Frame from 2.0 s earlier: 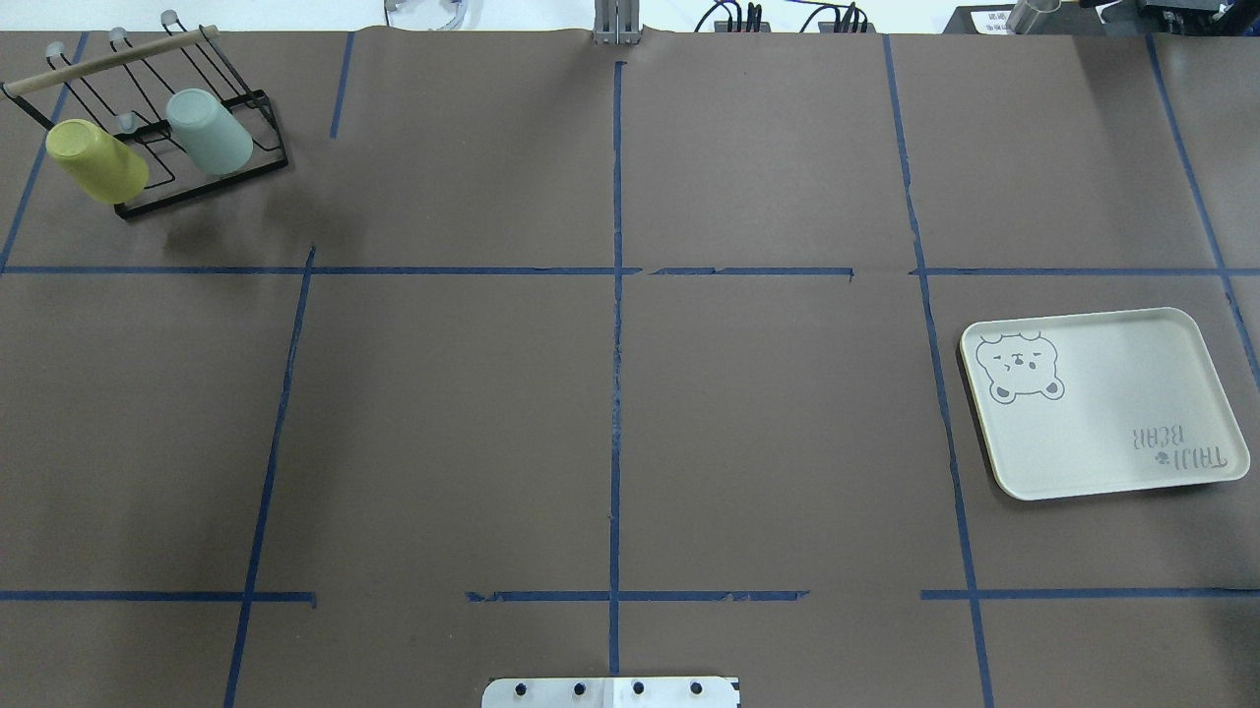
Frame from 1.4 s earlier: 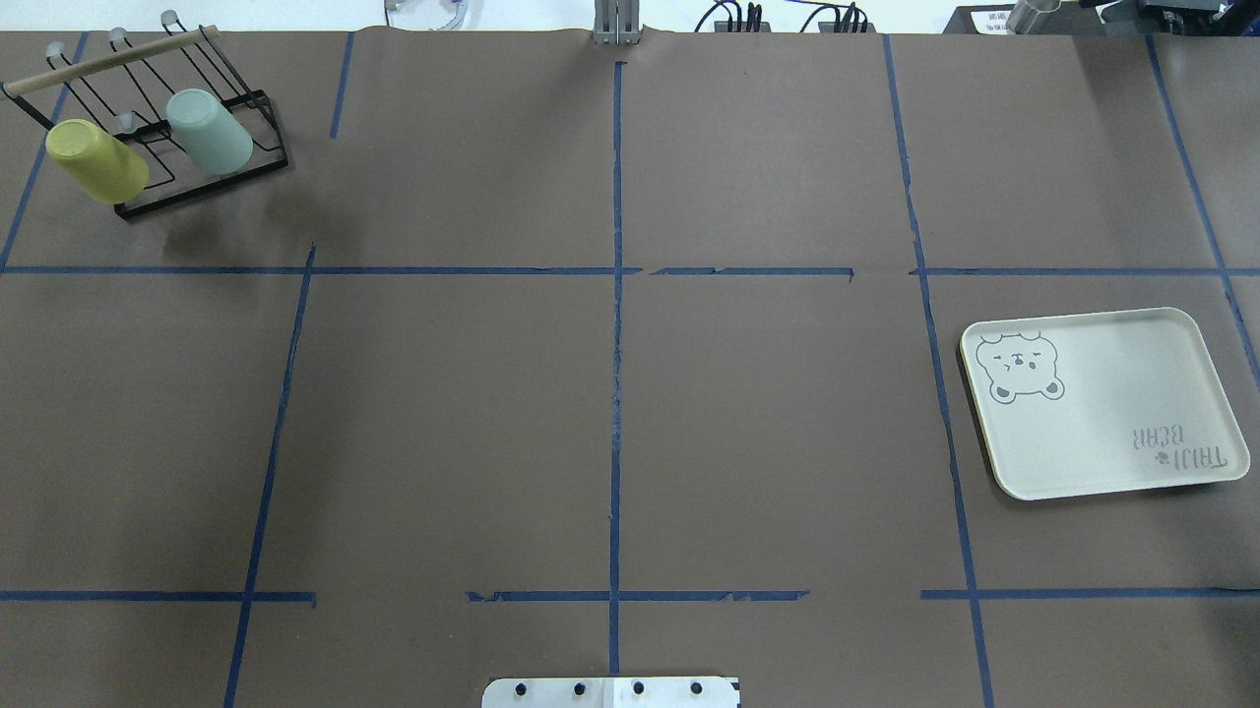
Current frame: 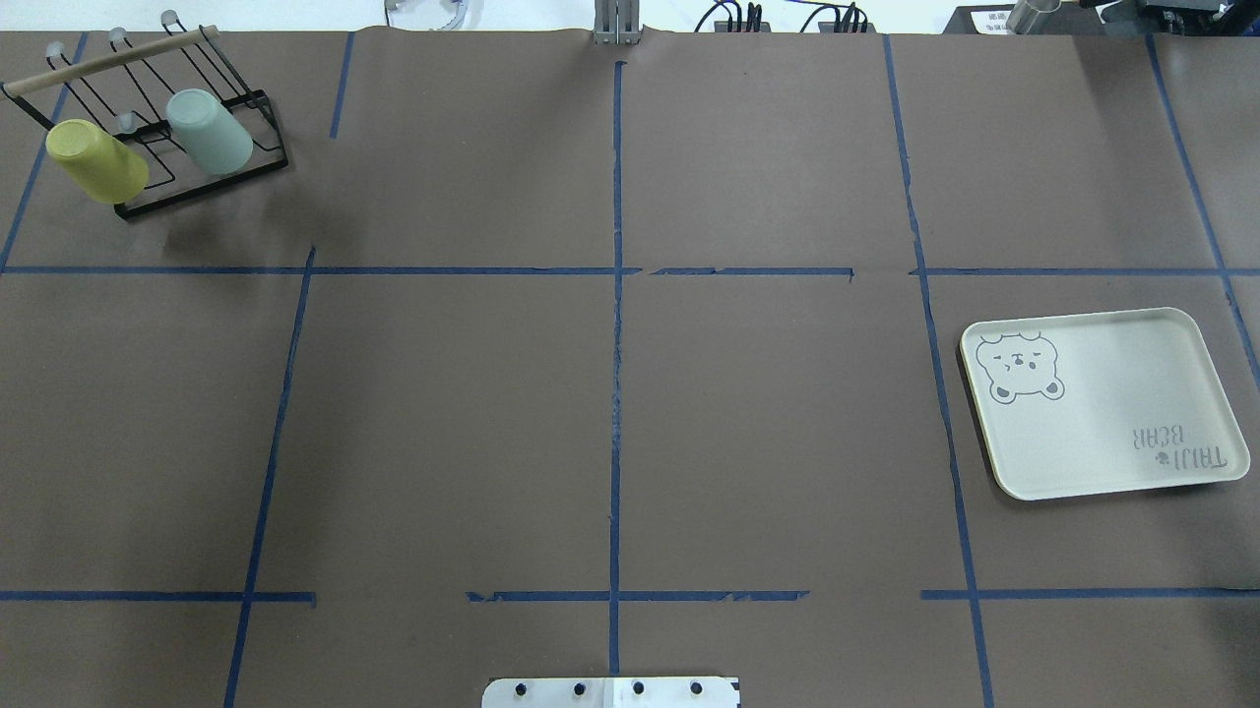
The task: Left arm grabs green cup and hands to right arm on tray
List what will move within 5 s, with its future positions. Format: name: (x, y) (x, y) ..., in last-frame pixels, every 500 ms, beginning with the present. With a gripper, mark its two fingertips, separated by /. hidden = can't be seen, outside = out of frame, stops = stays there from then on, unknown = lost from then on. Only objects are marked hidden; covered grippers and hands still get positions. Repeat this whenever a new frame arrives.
pale green cup: (209, 132) (209, 132) (209, 132) (209, 132) (209, 132) (209, 132) (209, 132) (208, 128) (200, 111) (158, 87) (244, 110)
robot's left gripper: outside outside outside/(34, 160) (97, 130)/(183, 119) (140, 120)/(220, 107) (152, 118)/(230, 106) (162, 130)/(238, 120) (171, 131)/(234, 124) (172, 102)/(226, 95) (125, 84)/(185, 72) (175, 100)/(234, 83)

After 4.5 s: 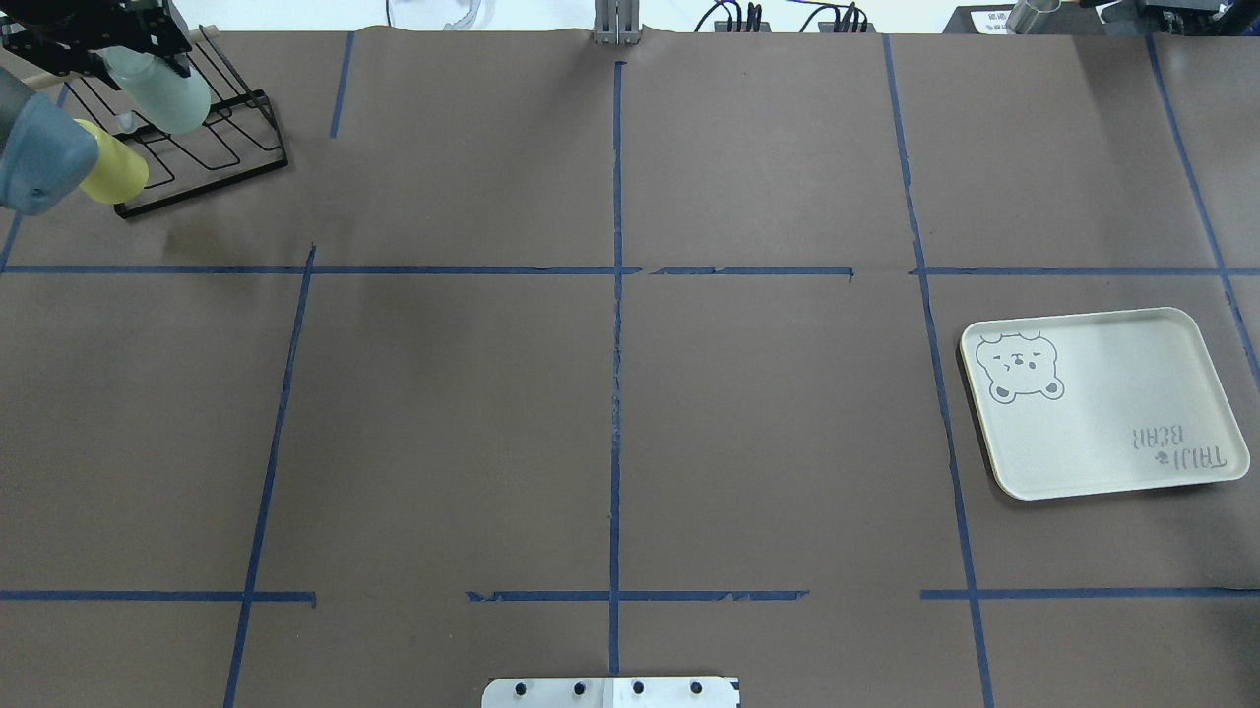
pale green cup: (157, 87) (246, 111) (346, 135) (487, 197) (606, 284) (640, 344) (657, 373) (670, 392) (681, 429) (696, 462) (707, 466)
robot's left gripper: (125, 84)/(185, 72) (178, 100)/(236, 83) (324, 142)/(370, 112) (465, 212)/(499, 169) (589, 307)/(610, 261) (634, 382)/(639, 338) (645, 399)/(643, 350) (661, 421)/(655, 366) (674, 459)/(668, 402) (690, 491)/(686, 434) (700, 494)/(696, 437)
robot's right gripper: outside outside (1075, 328)/(1139, 334) (944, 333)/(1002, 339) (904, 325)/(947, 346) (866, 344)/(880, 384) (813, 386)/(803, 437) (789, 390)/(768, 443) (785, 381)/(760, 436) (775, 395)/(752, 449) (759, 417)/(739, 464)

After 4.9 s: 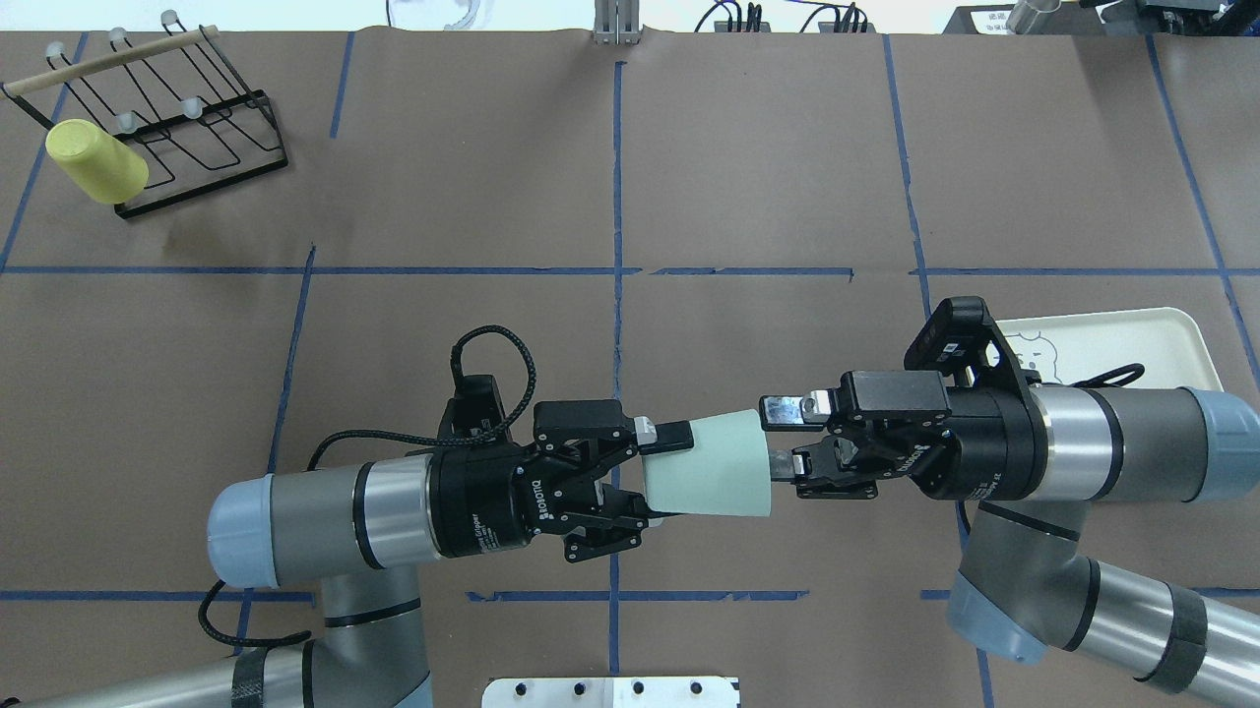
pale green cup: (707, 466) (705, 468) (702, 472) (719, 458) (759, 425) (893, 348) (1037, 272) (1133, 225) (1146, 246) (1158, 262) (1165, 293)
robot's left gripper: (700, 494)/(696, 437) (700, 495)/(697, 437) (699, 495)/(695, 436) (683, 499)/(676, 418) (668, 455)/(658, 374) (634, 405)/(626, 328) (600, 323)/(606, 253) (557, 289)/(593, 234) (473, 266)/(539, 228) (378, 236)/(459, 216) (298, 212)/(385, 204)
robot's right gripper: (762, 413)/(741, 462) (732, 449)/(727, 461) (729, 454)/(728, 458) (732, 452)/(732, 454) (770, 420)/(769, 422) (917, 334)/(916, 336) (1055, 263)/(1055, 265) (1155, 211)/(1157, 212) (1153, 252)/(1154, 253) (1153, 252)/(1155, 253) (1153, 291)/(1155, 291)

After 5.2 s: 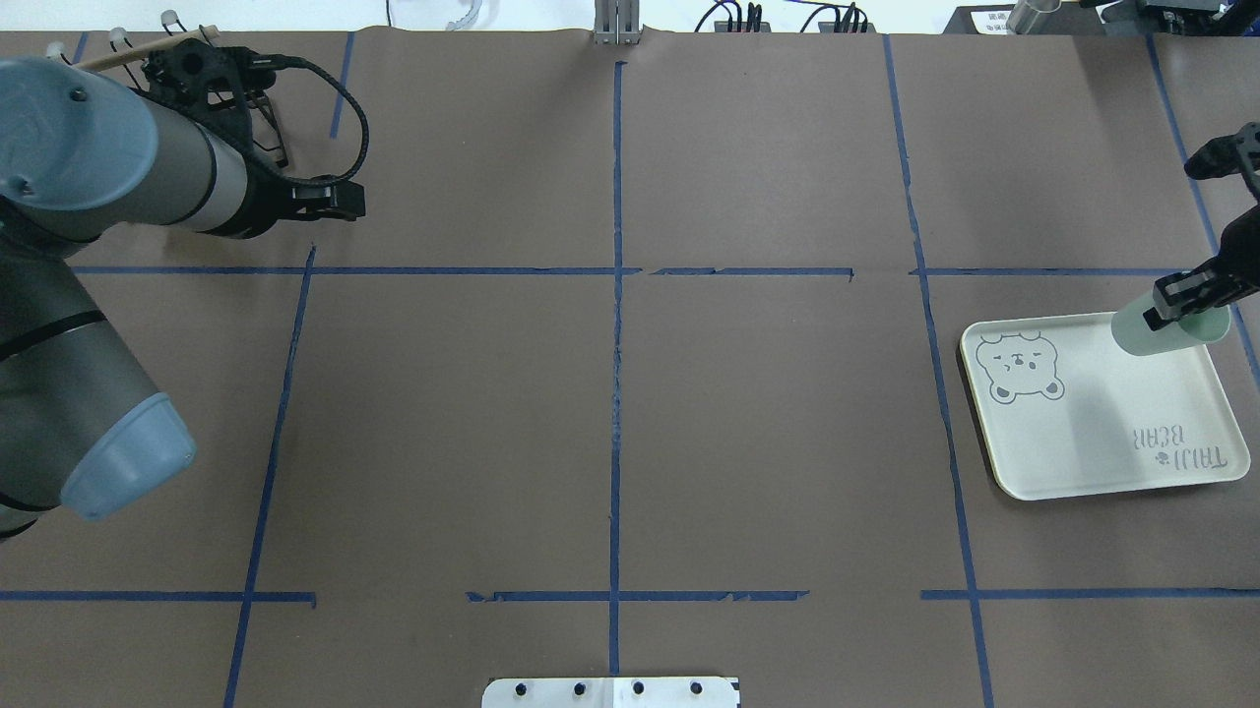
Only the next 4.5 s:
pale green cup: (1169, 323) (1137, 361) (1134, 368) (1122, 371) stops
robot's left gripper: (259, 217)/(347, 214) (156, 239)/(246, 245) (129, 247)/(220, 252) (118, 253)/(209, 259) (90, 256)/(182, 266) outside/(36, 287) outside outside stops
robot's right gripper: (1150, 322)/(1152, 321) (1118, 363)/(1120, 362) (1113, 372)/(1116, 371) (1102, 381)/(1114, 376) (1104, 344)/(1165, 322) (1217, 294)/outside outside outside stops

